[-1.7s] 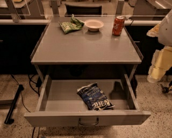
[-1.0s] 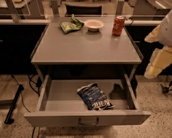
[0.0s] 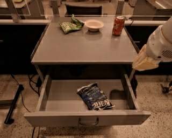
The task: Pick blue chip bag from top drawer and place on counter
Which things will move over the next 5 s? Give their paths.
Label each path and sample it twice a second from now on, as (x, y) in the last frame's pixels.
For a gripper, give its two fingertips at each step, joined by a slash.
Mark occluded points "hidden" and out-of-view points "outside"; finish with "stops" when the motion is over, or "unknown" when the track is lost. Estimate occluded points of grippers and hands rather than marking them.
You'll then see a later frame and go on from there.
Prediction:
robot gripper: (134, 68)/(133, 64) (126, 78)/(125, 74) (122, 83)/(122, 80) (121, 86)/(120, 83) (116, 87)/(116, 84) (111, 88)/(110, 85) (108, 89)/(108, 86) (107, 90)/(106, 87) (103, 92)/(103, 90) (100, 92)/(100, 89) (99, 94)/(99, 88)

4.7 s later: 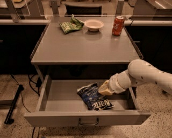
blue chip bag: (95, 97) (95, 97) (95, 97) (95, 97) (95, 97) (94, 97) (94, 96) (95, 94) (95, 90) (94, 79) (93, 78)
robot gripper: (99, 92)/(99, 89) (98, 95)/(99, 87) (98, 97)/(98, 85) (97, 99)/(98, 84) (96, 99)/(97, 85) (95, 98)/(97, 87) (95, 94)/(98, 88) (95, 91)/(97, 86) (95, 86)/(97, 81) (95, 75)/(97, 70) (94, 73)/(96, 68)

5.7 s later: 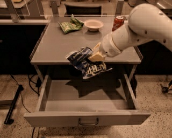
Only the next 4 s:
blue chip bag: (87, 63) (85, 50) (85, 49) (84, 45) (84, 44) (86, 43) (87, 43) (87, 44) (87, 45)
robot gripper: (89, 58)/(91, 53) (87, 46)/(89, 41) (86, 45)/(88, 39) (85, 41)/(88, 35) (86, 40)/(88, 34) (87, 40)/(89, 35) (88, 40)/(90, 36) (88, 42)/(90, 37) (88, 43)/(90, 38)

